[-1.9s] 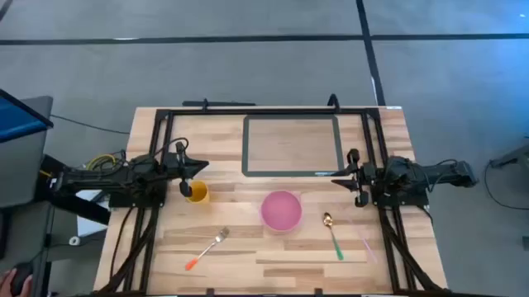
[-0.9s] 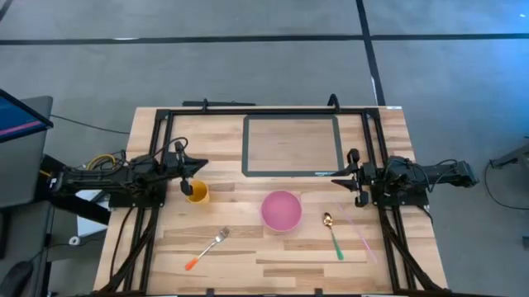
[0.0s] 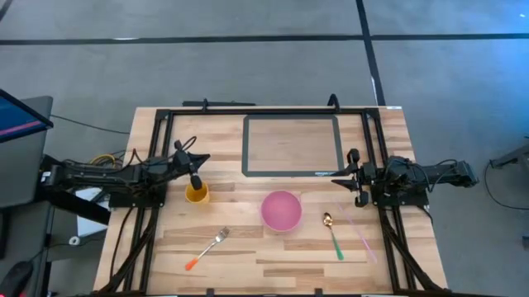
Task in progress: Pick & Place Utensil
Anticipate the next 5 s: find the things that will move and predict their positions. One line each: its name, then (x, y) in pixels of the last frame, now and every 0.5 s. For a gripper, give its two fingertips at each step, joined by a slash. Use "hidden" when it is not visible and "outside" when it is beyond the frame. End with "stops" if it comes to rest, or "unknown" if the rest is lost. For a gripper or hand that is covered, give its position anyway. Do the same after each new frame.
robot's left gripper: (210, 156)/(211, 156) (211, 152)/(211, 152) (211, 150)/(211, 150) (213, 154)/(213, 155) (213, 156)/(213, 158) (220, 151)/(221, 157) (226, 148)/(227, 157) stops
robot's right gripper: (331, 180)/(331, 175) (331, 180)/(331, 175) (331, 180)/(331, 175) (331, 179)/(331, 175) (334, 177)/(333, 172) (337, 172)/(337, 165) (306, 199)/(303, 186) (287, 236)/(281, 225) (284, 236)/(279, 225) (284, 230)/(283, 228) (284, 229)/(284, 228)

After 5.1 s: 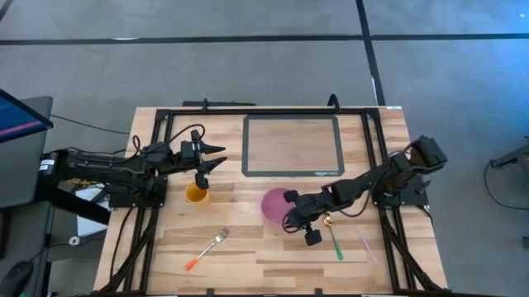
pink bowl: (281, 208) (283, 185) (289, 160) (292, 150) stops
robot's right gripper: (286, 228)/(285, 227) (288, 205)/(288, 204) (288, 172)/(288, 171) (289, 169)/(289, 168) (288, 170)/(288, 167) (289, 173)/(289, 166) (290, 177)/(289, 166) (293, 180)/(292, 169) (305, 194)/(304, 185) (314, 203)/(315, 195) (326, 220)/(329, 213)

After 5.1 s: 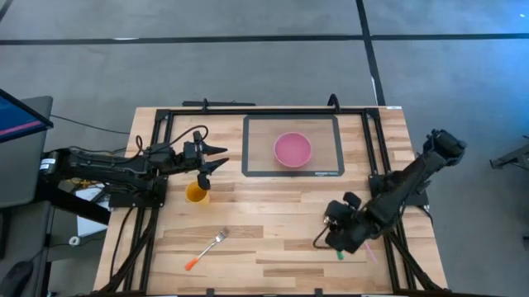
green-handled spoon: (333, 235) (333, 235) (333, 236) (333, 237) (332, 239) (328, 233) (323, 214) (319, 196) (315, 178) (312, 160) (307, 153)
robot's right gripper: (328, 224)/(331, 217) (332, 238)/(336, 232) (329, 238)/(333, 232) (331, 236)/(332, 235) (333, 238)/(333, 238) (329, 234)/(329, 233) (323, 214)/(324, 214) (317, 195)/(317, 195) (313, 177)/(314, 176) (309, 155)/(310, 154) (303, 157)/(303, 157)

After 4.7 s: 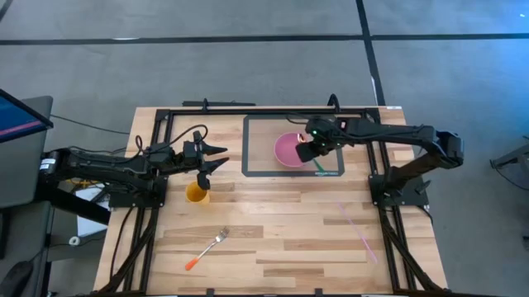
green-handled spoon: (311, 153) (305, 153) (300, 153) (294, 153) stops
robot's left gripper: (228, 150)/(229, 158) (229, 150)/(230, 159) (229, 150)/(230, 158) (229, 150)/(230, 159) (229, 150)/(230, 158) (229, 150)/(230, 158) (229, 151)/(230, 159) (238, 173)/(238, 181) (245, 183)/(244, 192) (257, 192)/(258, 201) (254, 211)/(255, 219)
robot's right gripper: (308, 153)/(309, 152) (298, 155)/(299, 155) (293, 156)/(293, 156) (291, 157)/(293, 156) (293, 158)/(296, 157) (294, 154)/(296, 153) (302, 144)/(304, 142) (315, 150)/(316, 148) (309, 165)/(310, 163) stops

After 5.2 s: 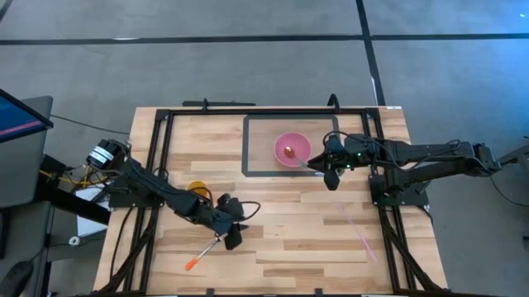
orange-handled fork: (207, 248) (207, 248) (207, 248) (207, 249) (210, 249) (217, 245) (236, 229) (258, 194) (266, 169) (267, 163) (267, 163)
robot's left gripper: (246, 220)/(248, 228) (225, 240)/(228, 246) (211, 243)/(215, 250) (207, 240)/(211, 246) (208, 243)/(211, 249) (213, 245)/(213, 246) (244, 227)/(244, 228) (265, 191)/(265, 192) (273, 163)/(274, 164) stops
robot's right gripper: (308, 166)/(308, 163) (308, 166)/(308, 163) (308, 166)/(308, 163) (308, 166)/(308, 163) (308, 166)/(308, 163) (308, 166)/(308, 163) (308, 166)/(308, 163) (305, 163)/(305, 160) (286, 153)/(287, 151) (284, 148)/(285, 145) (287, 157)/(288, 154)

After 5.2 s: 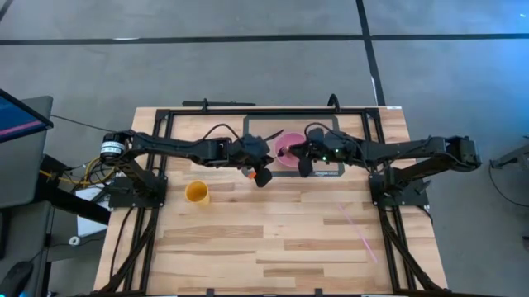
orange-handled fork: (267, 163) (267, 161) (268, 160) (268, 160) (269, 160) (268, 160) (268, 161) (267, 158) (269, 154) (276, 154) (284, 155)
robot's left gripper: (273, 160)/(273, 160) (273, 157)/(273, 157) (273, 156)/(273, 156) (274, 156)/(274, 156) (274, 156)/(275, 157) (274, 157)/(274, 158) (275, 159)/(275, 159) (274, 156)/(274, 156) (273, 151)/(273, 151) (283, 150)/(283, 150) (285, 155)/(285, 155)

